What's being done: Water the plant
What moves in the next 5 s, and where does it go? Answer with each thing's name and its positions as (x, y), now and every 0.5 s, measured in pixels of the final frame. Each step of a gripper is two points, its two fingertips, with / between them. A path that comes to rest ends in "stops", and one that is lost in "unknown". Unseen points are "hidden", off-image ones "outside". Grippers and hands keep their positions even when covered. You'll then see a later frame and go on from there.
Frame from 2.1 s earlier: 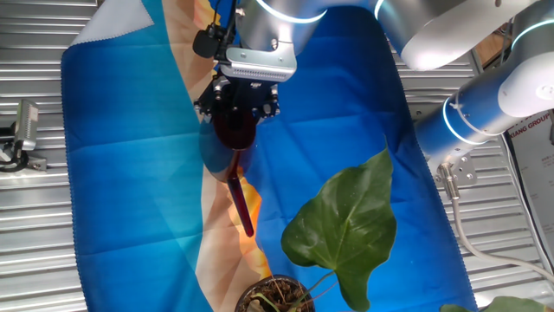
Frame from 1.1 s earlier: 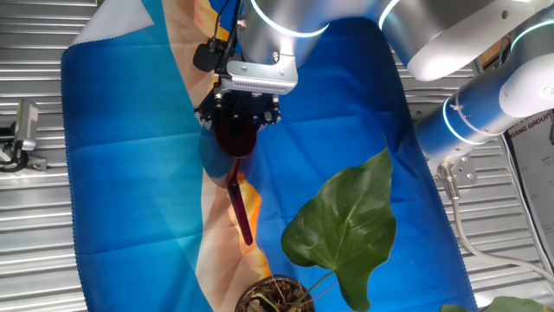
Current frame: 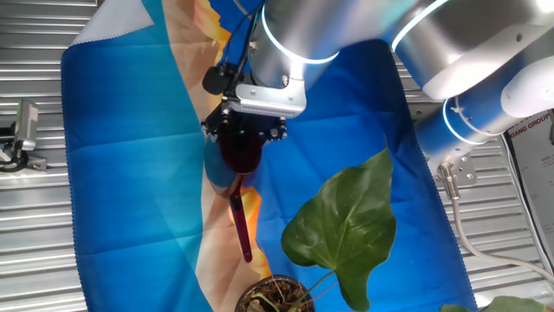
dark red watering can: (234, 170) (236, 173) (238, 174) (241, 174) (243, 174) stops
black robot gripper: (233, 140)/(242, 141) (236, 145)/(246, 146) (239, 145)/(248, 145) (241, 144)/(251, 145) (244, 144)/(253, 144) stops

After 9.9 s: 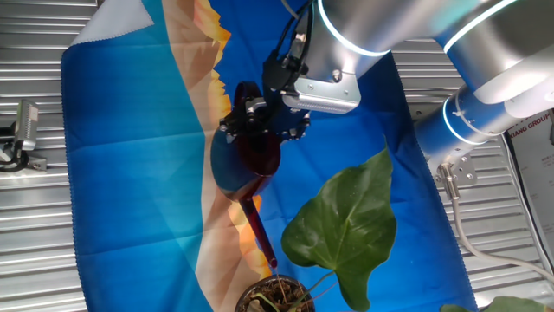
dark red watering can: (247, 164) (248, 161) (253, 159) (256, 159) (258, 164) (260, 169) (261, 169) (261, 168) (262, 165) (264, 163) (264, 161)
black robot gripper: (246, 139)/(256, 138) (248, 136)/(258, 135) (253, 133)/(263, 132) (256, 133)/(267, 132) (258, 139)/(269, 139) (260, 144)/(271, 145) (261, 144)/(272, 145) (261, 143)/(272, 144) (263, 141)/(273, 143) stops

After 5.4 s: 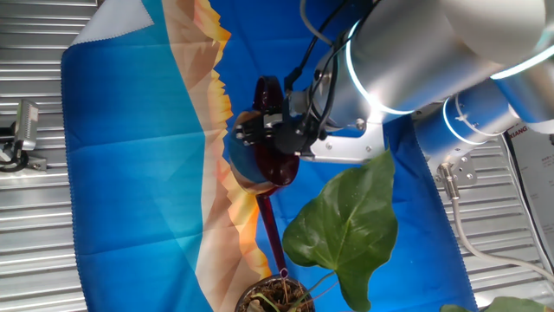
large green plant leaf: (349, 229) (351, 232) (352, 235) (353, 238) (354, 240) (356, 243) (358, 246) (360, 250) (362, 254) (364, 260) (364, 266)
black robot gripper: (264, 137)/(273, 140) (264, 136)/(272, 140) (264, 135)/(271, 141) (264, 135)/(271, 142) (264, 136)/(271, 143) (264, 139)/(271, 145) (265, 141)/(270, 148) (265, 143)/(270, 151) stops

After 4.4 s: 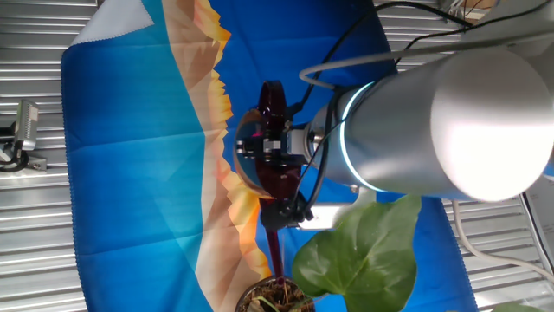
large green plant leaf: (364, 259) (364, 265) (368, 275) (371, 282) (373, 290) (373, 299) (370, 306) (368, 309) (362, 309) (356, 309) (342, 309)

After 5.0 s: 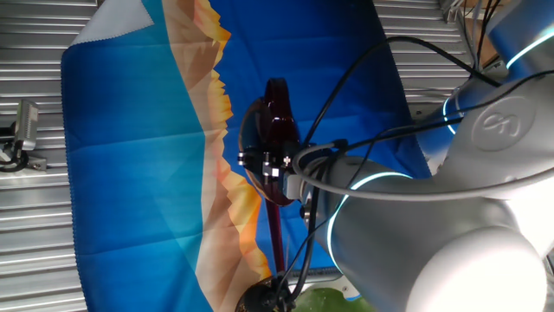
dark red watering can: (273, 158) (273, 158) (273, 158) (273, 159) (273, 160) (273, 161) (272, 164) (272, 166) (272, 167) (272, 169) (274, 159)
large green plant leaf: (342, 309) (342, 309) (333, 310) (346, 302) (358, 293) (368, 286) (366, 272) (365, 258) (358, 241) (352, 234) (348, 230)
black robot gripper: (267, 154)/(266, 164) (267, 154)/(266, 164) (267, 155)/(265, 165) (267, 153)/(266, 163) (266, 151)/(267, 160) (266, 149)/(267, 159) (267, 145)/(271, 153) (269, 141)/(275, 148) (272, 138)/(280, 144) (275, 136)/(285, 140) (281, 128)/(291, 132)

